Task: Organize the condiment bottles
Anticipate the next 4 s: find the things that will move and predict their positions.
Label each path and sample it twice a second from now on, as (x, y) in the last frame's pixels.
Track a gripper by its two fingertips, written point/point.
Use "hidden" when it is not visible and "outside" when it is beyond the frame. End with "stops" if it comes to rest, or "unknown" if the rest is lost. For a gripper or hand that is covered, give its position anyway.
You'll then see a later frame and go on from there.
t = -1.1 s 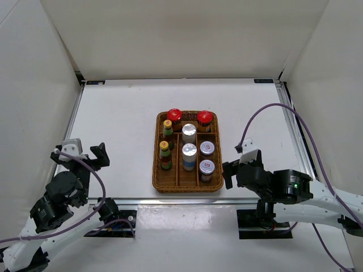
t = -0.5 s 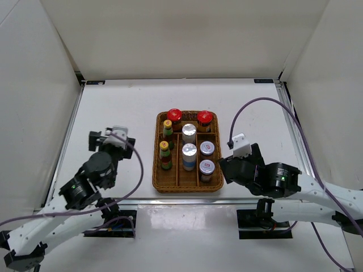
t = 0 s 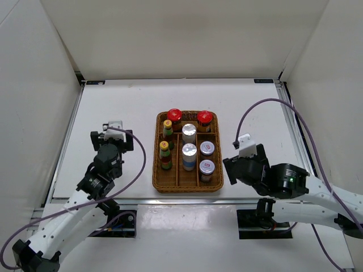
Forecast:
robot's left gripper: (103, 132)/(125, 132) (99, 133)/(121, 131) (103, 133)/(126, 132) (98, 132)/(118, 127) (106, 132)/(124, 129) (105, 134)/(123, 129) (112, 133)/(130, 132) stops

